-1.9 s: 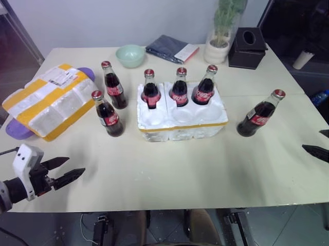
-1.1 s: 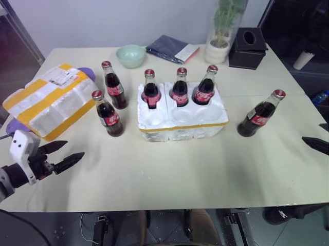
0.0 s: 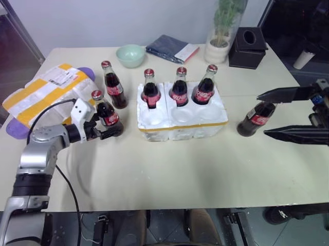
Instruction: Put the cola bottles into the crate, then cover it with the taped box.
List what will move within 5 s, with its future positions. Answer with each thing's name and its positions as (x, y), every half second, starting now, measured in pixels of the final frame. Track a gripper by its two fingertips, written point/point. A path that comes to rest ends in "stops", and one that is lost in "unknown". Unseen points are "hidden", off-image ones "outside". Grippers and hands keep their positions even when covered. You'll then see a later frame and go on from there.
glass cola bottle: (108, 115) (107, 118) (159, 79) (178, 97) (185, 110) stops
glass cola bottle: (115, 87) (115, 87) (115, 87) (115, 87) (116, 87) (119, 86) (119, 86) (119, 86) (116, 85) (116, 80) (146, 89)
left gripper: (106, 113)/(122, 129) (108, 117)/(123, 128) (166, 87)/(177, 98) (187, 97)/(195, 113) (170, 97)/(180, 114) (108, 89)/(125, 101) (108, 82)/(125, 92) (117, 82)/(132, 90) (115, 83)/(127, 91) (119, 84)/(131, 95) (150, 91)/(157, 104)
right gripper: (257, 98)/(263, 132) (252, 101)/(258, 134) (256, 103)/(257, 132) (260, 101)/(256, 130) (258, 100)/(252, 128) (250, 96)/(245, 124) (247, 92)/(242, 120) (250, 90)/(243, 118) (254, 90)/(245, 117) (254, 92)/(245, 119) (254, 93)/(244, 119)

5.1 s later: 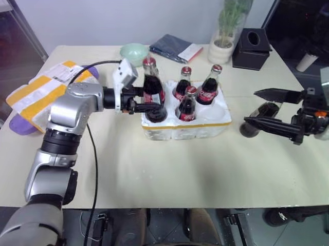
glass cola bottle: (154, 92) (153, 113) stops
glass cola bottle: (260, 115) (260, 115) (260, 115) (260, 115) (263, 114) (267, 77) (230, 86) (214, 102) (210, 108) stops
left gripper: (157, 92)/(163, 106) (157, 97)/(160, 117) (147, 109)/(145, 137) (162, 104)/(167, 129) (164, 101)/(168, 128) (161, 99)/(166, 125) (160, 97)/(166, 122) (158, 95)/(165, 121) (107, 104)/(119, 126) (41, 113)/(57, 130) (21, 123)/(32, 134)
right gripper: (254, 93)/(244, 118) (256, 108)/(246, 131) (282, 124)/(264, 136) (273, 116)/(252, 117) (264, 110)/(247, 113) (260, 77)/(242, 80) (226, 85)/(210, 93) (213, 95)/(195, 108) (228, 93)/(216, 109) (247, 88)/(240, 109) (245, 86)/(238, 109)

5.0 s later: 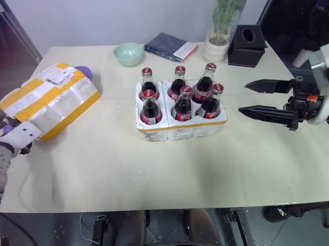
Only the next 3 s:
foam box with yellow tape: (52, 101) (52, 96) (73, 68) (149, 41) (189, 58) (186, 86) (187, 89)
left gripper: (21, 123)/(32, 134) (28, 117)/(34, 124) (35, 85)/(40, 92) (94, 51)/(98, 59) (123, 63)/(126, 71) (131, 72)/(132, 98) (100, 105)/(104, 133)
right gripper: (245, 86)/(238, 109) (257, 87)/(247, 109) (258, 89)/(249, 111) (258, 91)/(247, 111) (258, 92)/(246, 110) (257, 94)/(244, 112) (258, 95)/(246, 113)

